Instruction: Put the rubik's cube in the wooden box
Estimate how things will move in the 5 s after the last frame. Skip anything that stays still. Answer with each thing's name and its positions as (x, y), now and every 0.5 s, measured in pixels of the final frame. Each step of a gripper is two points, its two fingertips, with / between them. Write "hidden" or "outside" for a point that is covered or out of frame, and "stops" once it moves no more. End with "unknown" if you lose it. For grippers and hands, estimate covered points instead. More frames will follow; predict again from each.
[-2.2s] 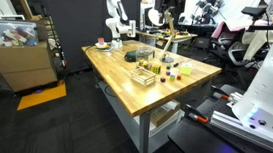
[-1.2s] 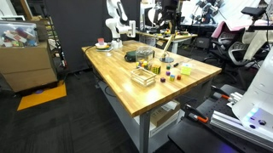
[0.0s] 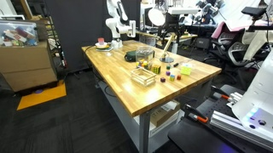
gripper: (176, 43)/(163, 44) (176, 43)/(163, 44) (174, 47)/(162, 49) (174, 46)/(162, 49) (170, 48)/(158, 50) (172, 52)/(163, 57) (171, 52)/(162, 57) (167, 57)/(159, 62) (163, 60)/(156, 65) (163, 61)/(156, 66) (161, 63)/(154, 67)

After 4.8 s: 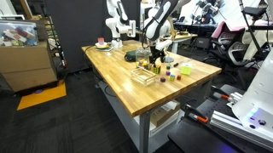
rubik's cube: (156, 69) (156, 69) (157, 69) (154, 68) (151, 67) (148, 66) (146, 67) (145, 69) (143, 71) (143, 71) (143, 75)
gripper: (162, 62)/(155, 67) (159, 64)/(152, 69) (158, 66)/(153, 70) (156, 65)/(154, 66) (156, 59)/(154, 60) (148, 62)/(146, 63) (140, 65)/(139, 66) (143, 69)/(141, 70) (143, 68)/(140, 71) (143, 68)/(140, 71) (143, 67)/(137, 72)

